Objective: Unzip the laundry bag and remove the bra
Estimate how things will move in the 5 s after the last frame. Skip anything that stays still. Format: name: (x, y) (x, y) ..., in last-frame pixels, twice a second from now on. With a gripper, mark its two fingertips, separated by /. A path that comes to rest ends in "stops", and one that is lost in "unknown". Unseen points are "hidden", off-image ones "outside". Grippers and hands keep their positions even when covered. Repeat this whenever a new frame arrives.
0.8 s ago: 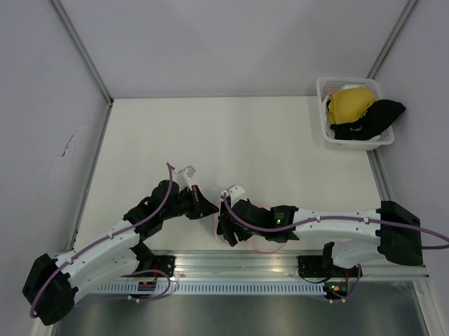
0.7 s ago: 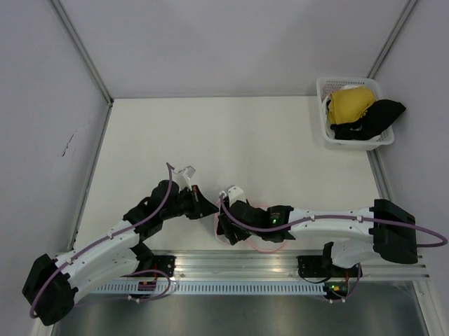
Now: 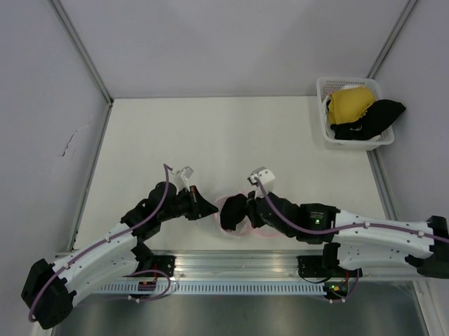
white mesh laundry bag with pink trim: (246, 215) (247, 213) (246, 213) (242, 216) (241, 216) (240, 216) (239, 217) (239, 217) (237, 217) (226, 217) (207, 223)
black bra: (234, 212) (277, 162) (330, 99) (360, 75) (349, 88) stops
robot's left gripper: (217, 209)/(217, 209) (217, 209)/(217, 209) (218, 209)/(218, 209) (217, 207)/(217, 207) (216, 208)/(216, 208) (216, 208)/(216, 208) (214, 211)/(214, 211) (214, 211)/(214, 211) (214, 211)/(214, 211) (214, 212)/(214, 212) (207, 206)/(218, 203)
robot's right gripper: (244, 208)/(244, 208) (294, 150)/(294, 150) (349, 80)/(349, 80) (369, 59)/(369, 59) (320, 78)/(340, 86) (264, 166)/(287, 166) (275, 216)/(296, 218) (276, 217)/(288, 220) (281, 221)/(281, 221) (254, 210)/(254, 210) (223, 212)/(223, 212)

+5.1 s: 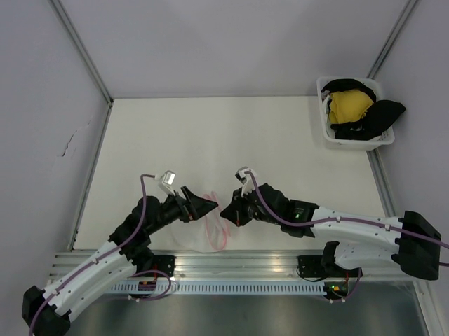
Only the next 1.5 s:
robot's left gripper: (206, 205)/(217, 203) (198, 213)/(213, 206) (197, 213)/(211, 207) (196, 209)/(209, 204)
robot's right gripper: (221, 213)/(221, 213) (214, 232)/(214, 232) (209, 239)/(218, 225) (239, 207)/(258, 195)

